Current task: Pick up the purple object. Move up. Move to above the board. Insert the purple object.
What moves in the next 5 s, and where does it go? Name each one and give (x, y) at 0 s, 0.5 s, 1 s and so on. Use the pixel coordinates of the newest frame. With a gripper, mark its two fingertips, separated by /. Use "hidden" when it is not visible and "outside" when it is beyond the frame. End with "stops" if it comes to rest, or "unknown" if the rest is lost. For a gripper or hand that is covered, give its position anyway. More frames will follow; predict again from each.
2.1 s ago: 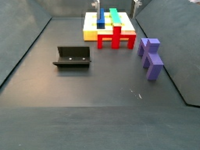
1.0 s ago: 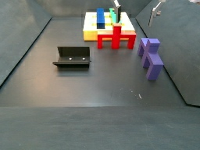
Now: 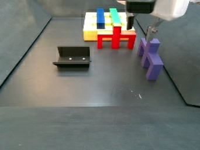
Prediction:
purple three-legged block: (151, 58) (151, 58) (151, 58) (151, 58) (151, 58) (150, 58) (150, 56) (150, 55) (151, 54) (155, 40) (173, 6)
gripper: (130, 29)/(147, 39) (138, 32)/(150, 43) (148, 38)/(156, 51) (148, 39)/(156, 51) (147, 39)/(155, 51) (149, 41)/(154, 48) (149, 41)/(152, 46) (149, 39)/(152, 44) (150, 38)/(153, 43) (155, 23)/(160, 27) outside

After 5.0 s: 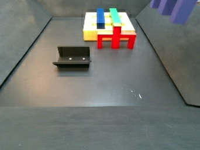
purple three-legged block: (173, 6) hidden hidden hidden hidden hidden hidden (108, 0) (107, 1) (107, 1) (107, 3)

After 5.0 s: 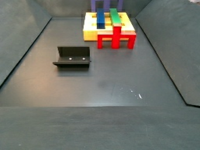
purple three-legged block: (107, 3) (107, 3) (108, 3) (108, 4) (107, 5) (107, 7) stops

